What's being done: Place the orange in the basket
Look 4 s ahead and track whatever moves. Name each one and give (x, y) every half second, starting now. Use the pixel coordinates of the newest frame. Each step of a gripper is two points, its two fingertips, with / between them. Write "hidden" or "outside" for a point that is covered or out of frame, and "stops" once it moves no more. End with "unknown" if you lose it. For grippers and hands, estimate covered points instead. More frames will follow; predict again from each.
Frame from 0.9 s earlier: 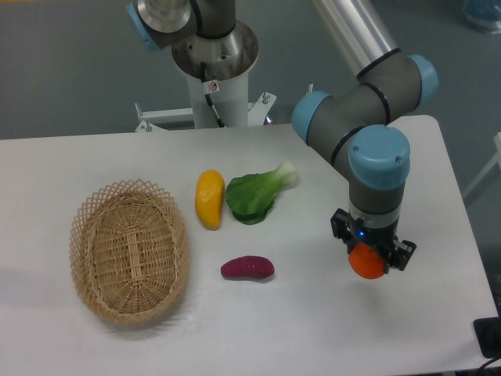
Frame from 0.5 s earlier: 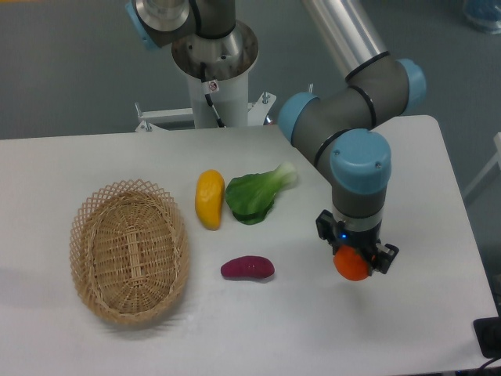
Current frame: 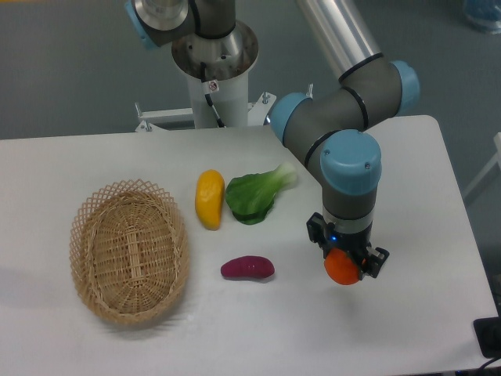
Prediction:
orange: (342, 266) (323, 267) (250, 281) (177, 284) (143, 272) (141, 264) stops
gripper: (357, 274)/(333, 259) (343, 273)/(318, 259) (264, 289)/(239, 275) (188, 290)/(165, 276) (154, 278)/(134, 263) (148, 274)/(120, 248) (169, 266)/(136, 243) (246, 261)/(205, 244) (317, 250)/(276, 229)

